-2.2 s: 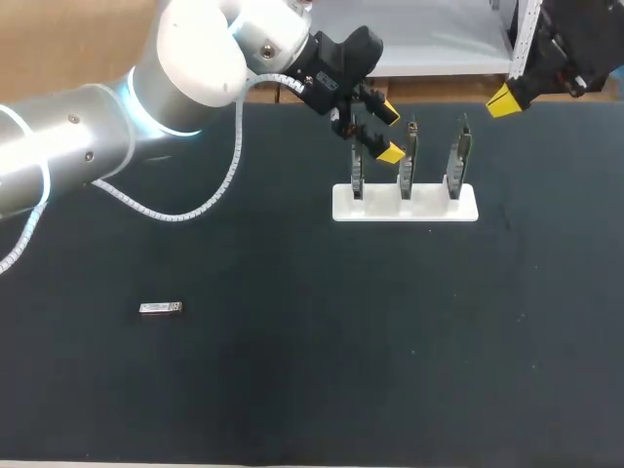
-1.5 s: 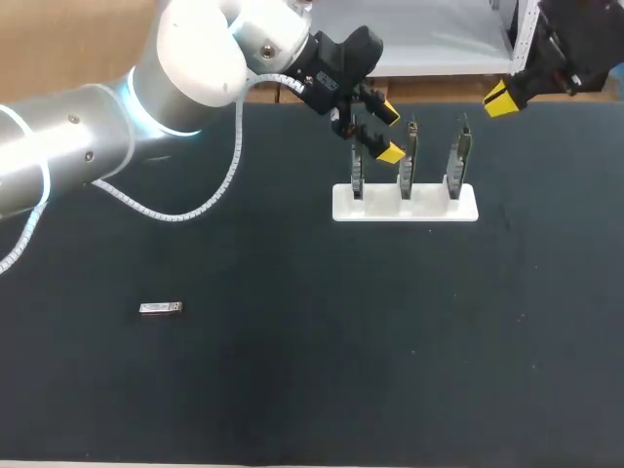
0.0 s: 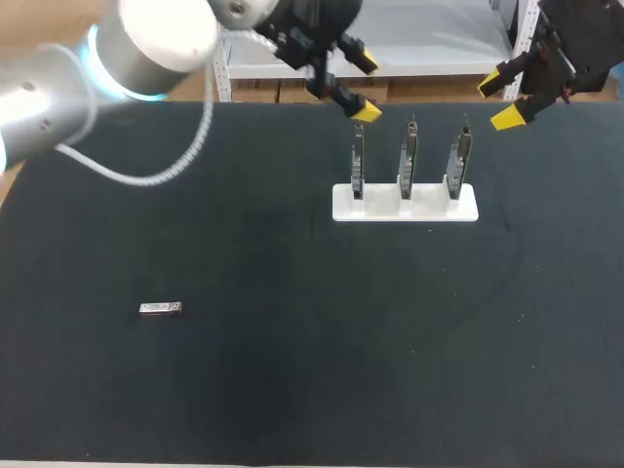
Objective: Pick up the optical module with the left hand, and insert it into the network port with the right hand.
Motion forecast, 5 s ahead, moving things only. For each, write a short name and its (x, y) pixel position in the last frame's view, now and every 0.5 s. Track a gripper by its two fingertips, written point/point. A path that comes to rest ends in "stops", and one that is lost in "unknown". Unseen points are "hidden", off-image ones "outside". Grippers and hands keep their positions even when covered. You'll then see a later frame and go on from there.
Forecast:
small silver optical module: (161, 308) (161, 308) (161, 308) (161, 308) (161, 308) (161, 308) (161, 308) (161, 308) (167, 298) (174, 286) (211, 177)
robot's left gripper: (373, 72)/(374, 114) (254, 70)/(246, 122) (135, 169)/(128, 227) (136, 245)/(138, 302) (146, 264)/(141, 316) (151, 281)/(147, 330) (147, 280)/(145, 331) (151, 281)/(146, 329) (151, 294)/(147, 324) (152, 302)/(152, 309) (174, 182)/(176, 189)

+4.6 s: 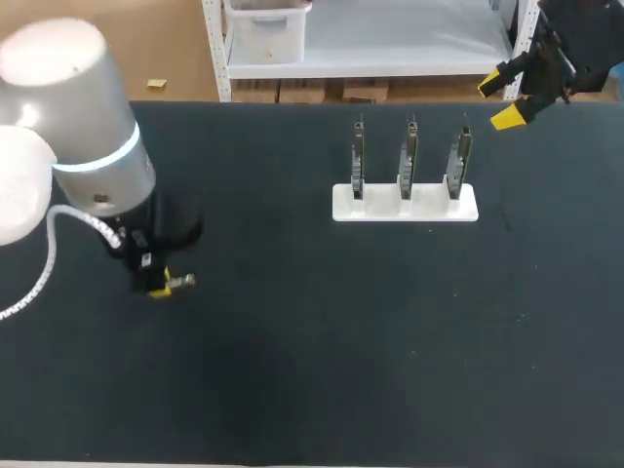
small silver optical module: (175, 284) (219, 150) (296, 51) (396, 32) (440, 53) (456, 69) (463, 80) (468, 84) (472, 89) (474, 91) (476, 92)
robot's left gripper: (162, 287)/(161, 294) (181, 150)/(182, 157) (297, 40)/(299, 47) (401, 45)/(401, 51) (449, 70)/(449, 75) (462, 84)/(463, 89) (464, 94)/(465, 99) (468, 98)/(469, 103) (472, 103)/(473, 108) stops

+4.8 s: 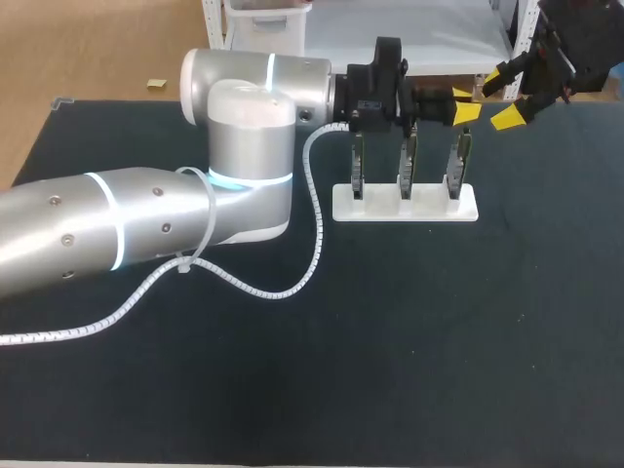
robot's left gripper: (475, 106)/(477, 111) (474, 108)/(476, 112) (475, 108)/(476, 112) (474, 109)/(476, 113) (475, 110)/(477, 114) (475, 110)/(477, 114) (475, 110)/(477, 114) (475, 110)/(477, 114) (475, 110)/(477, 114) (475, 109)/(477, 114) (471, 102)/(480, 131)
robot's right gripper: (494, 124)/(482, 95) (494, 124)/(482, 95) (494, 124)/(482, 95) (494, 124)/(482, 95) (494, 124)/(482, 95) (493, 106)/(483, 76) (489, 101)/(477, 70) (483, 103)/(470, 72) (478, 94)/(473, 80) (477, 90)/(475, 85) (477, 89)/(475, 84)

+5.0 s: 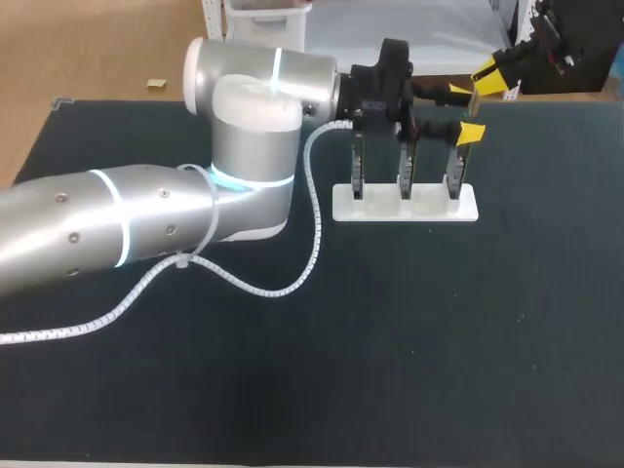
small silver optical module: (476, 99) (476, 99) (477, 98) (477, 99) (476, 99) (477, 99) (478, 100) (477, 104) (474, 110) (470, 114) (468, 116)
robot's left gripper: (471, 102)/(480, 131) (460, 109)/(472, 143) (446, 121)/(456, 155) (449, 125)/(457, 160) stops
robot's right gripper: (477, 89)/(475, 84) (478, 88)/(476, 83) (478, 87)/(476, 82) (477, 87)/(476, 82) (477, 88)/(475, 83) (478, 88)/(477, 83) (479, 88)/(477, 83) (478, 93)/(476, 88) (475, 100)/(473, 95) (472, 103)/(470, 98) (470, 107)/(468, 102)

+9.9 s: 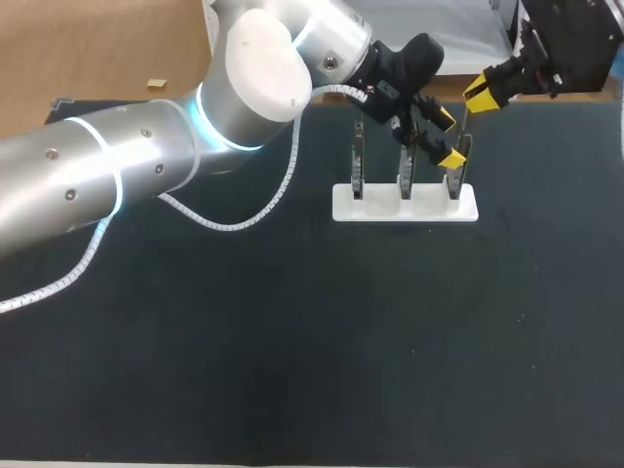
robot's right gripper: (470, 107)/(468, 101) (470, 108)/(469, 102) (470, 105)/(469, 99) (470, 109)/(469, 103) (470, 113)/(468, 108) (470, 119)/(467, 106) (484, 115)/(475, 82) (481, 94)/(476, 73) (473, 89)/(472, 88) (469, 92)/(469, 92) (467, 100)/(467, 100)

